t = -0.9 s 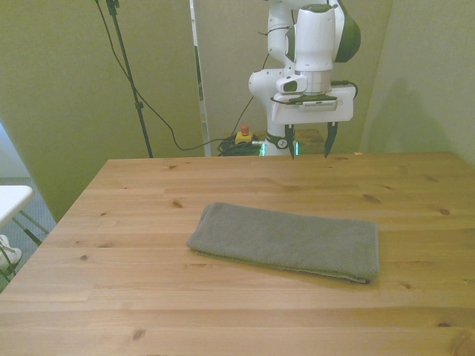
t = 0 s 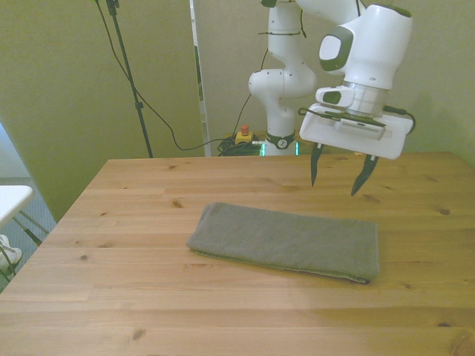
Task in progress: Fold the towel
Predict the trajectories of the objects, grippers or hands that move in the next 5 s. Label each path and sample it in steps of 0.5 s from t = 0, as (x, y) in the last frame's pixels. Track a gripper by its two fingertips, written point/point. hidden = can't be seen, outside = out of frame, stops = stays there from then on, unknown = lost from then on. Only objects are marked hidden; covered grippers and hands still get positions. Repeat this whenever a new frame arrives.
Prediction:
gray towel: (287, 243) (287, 243) (287, 243) (287, 243) (287, 243) (287, 242) (287, 242) (286, 241) (279, 236) (268, 231) (255, 225)
gripper: (313, 182)/(349, 191) (343, 217)/(382, 231) (372, 228)/(410, 242) (365, 236)/(401, 250) (354, 240)/(389, 254) (343, 238)/(376, 252) (345, 242)/(362, 250) (350, 243)/(351, 244) (343, 225)/(344, 225) (310, 199)/(311, 199) (285, 186)/(285, 186)

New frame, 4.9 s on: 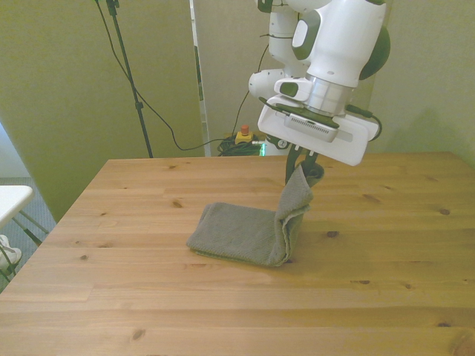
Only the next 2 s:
gray towel: (257, 225) (249, 225) (241, 225) (235, 225) (236, 228)
gripper: (291, 187)/(291, 187) (260, 189)/(260, 189) (239, 194)/(240, 194) (223, 195)/(229, 198) (221, 185)/(237, 191)

